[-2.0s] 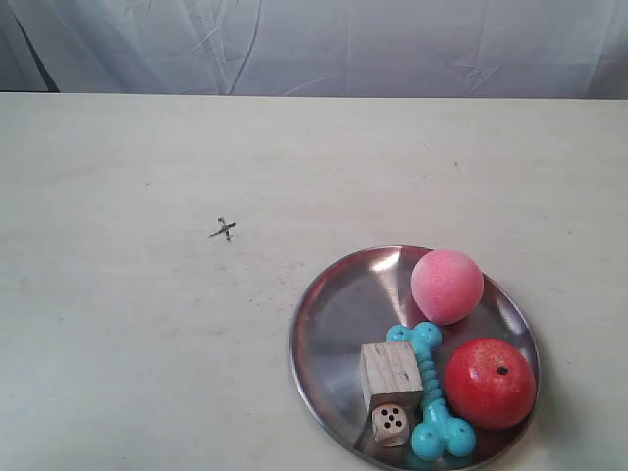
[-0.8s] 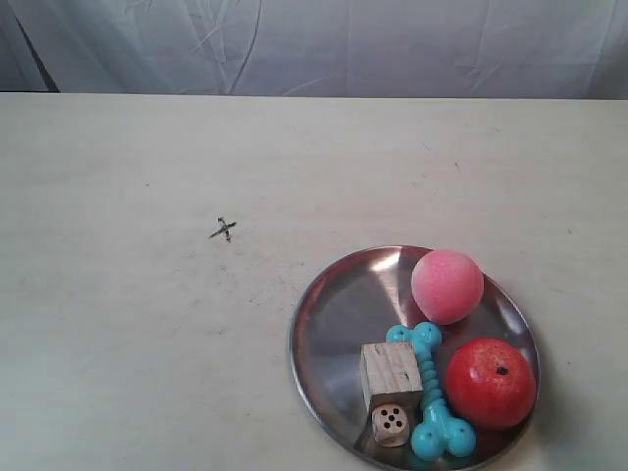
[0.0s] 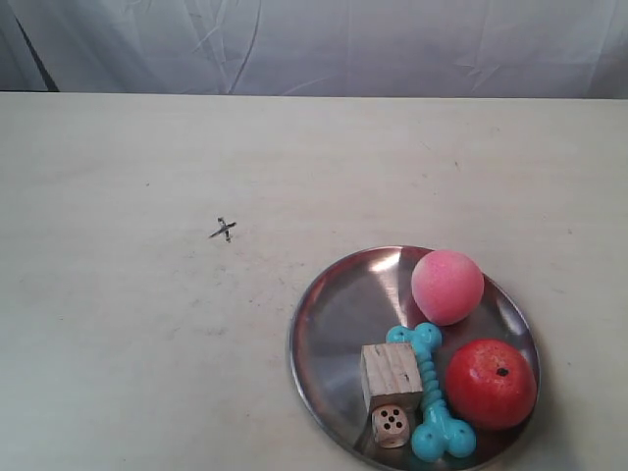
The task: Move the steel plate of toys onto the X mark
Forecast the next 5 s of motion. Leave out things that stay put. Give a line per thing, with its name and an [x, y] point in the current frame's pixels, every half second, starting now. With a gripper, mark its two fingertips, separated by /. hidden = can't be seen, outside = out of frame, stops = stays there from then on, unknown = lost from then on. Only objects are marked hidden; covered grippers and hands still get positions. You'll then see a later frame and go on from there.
round steel plate: [415, 359] [415, 359] [415, 359] [415, 359] [415, 359] [415, 359] [415, 359] [415, 359] [415, 359] [414, 358] [407, 349]
red toy apple: [491, 384] [491, 384] [491, 384] [491, 384] [491, 384] [491, 384] [491, 384] [491, 384] [491, 384] [489, 383] [479, 374]
wooden cube: [391, 377] [391, 377] [391, 377] [391, 377] [391, 377] [391, 377] [391, 377] [391, 377] [391, 377] [390, 375] [383, 362]
small wooden die: [391, 425] [391, 425] [391, 425] [391, 425] [391, 425] [391, 425] [391, 425] [391, 425] [391, 425] [389, 423] [379, 409]
turquoise toy bone: [431, 391] [431, 391] [431, 391] [431, 391] [431, 391] [431, 391] [431, 391] [431, 391] [431, 391] [429, 389] [421, 378]
robot's left gripper: outside [263, 180]/[263, 180] [212, 213]/[212, 213] [216, 268]/[216, 268] [207, 193]/[207, 194] [180, 152]/[181, 153] [190, 296]/[190, 296] [249, 268]/[257, 265] [255, 334]/[282, 328] [300, 344]/[318, 341] [307, 326]/[310, 325]
robot's right gripper: outside [534, 271]/[534, 271] [576, 291]/[576, 291] [534, 300]/[534, 300] [515, 305]/[515, 305] [533, 310]/[533, 310] [531, 311]/[531, 311] [530, 323]/[552, 329] [528, 336]/[575, 352] [516, 363]/[536, 373] [517, 363]/[522, 366]

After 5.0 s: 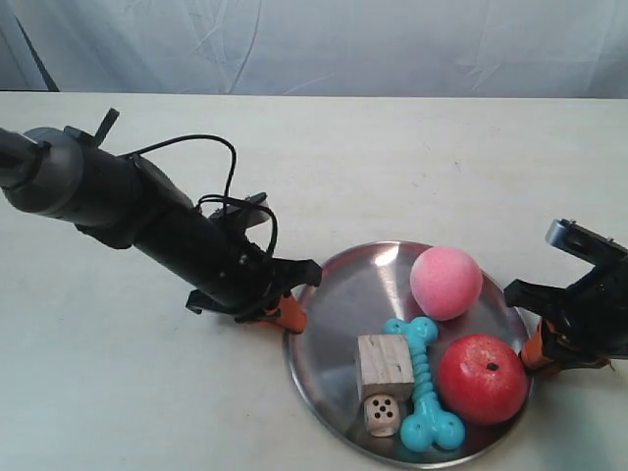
round steel plate: [409, 354] [371, 278] [266, 231] [208, 229] [217, 236] stops
pink ball: [446, 283] [414, 216] [309, 172] [248, 174] [258, 184] stops
red toy apple: [482, 379] [434, 302] [320, 247] [258, 243] [265, 248] stops
wooden cube: [385, 368] [343, 289] [237, 242] [179, 240] [188, 246] stops
small wooden die: [382, 415] [337, 330] [233, 280] [174, 277] [183, 280] stops
turquoise toy bone: [423, 384] [379, 305] [273, 255] [215, 253] [223, 258] stops
robot's left gripper: [307, 330]/[311, 329] [283, 247]/[287, 246] [160, 217]/[166, 216] [115, 222]/[122, 220] [118, 224]/[142, 219] [90, 209]/[127, 200] [53, 58]/[53, 58] outside outside [7, 65]/[8, 65] [9, 66]/[10, 66]
robot's right gripper: [518, 365]/[523, 367] [484, 292]/[487, 294] [354, 241]/[356, 242] [303, 243]/[305, 245] [295, 241]/[323, 251] [334, 224]/[362, 231] [391, 128]/[392, 128] [564, 56]/[565, 56] [582, 201]/[583, 201] outside outside

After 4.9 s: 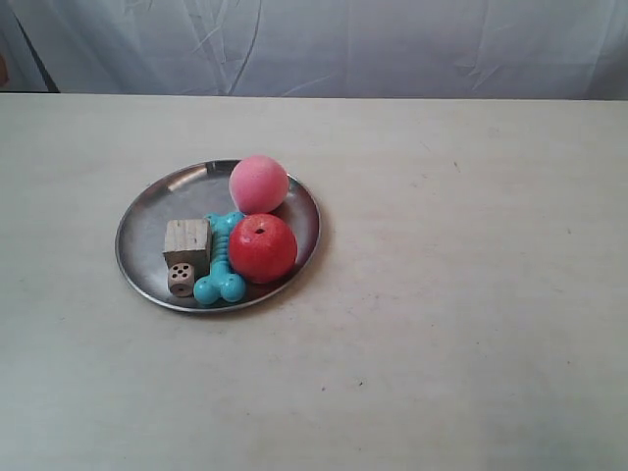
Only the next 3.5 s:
robot's left gripper: [8, 64]/[9, 64] [8, 68]/[8, 68] [8, 107]/[8, 108] outside outside outside outside outside

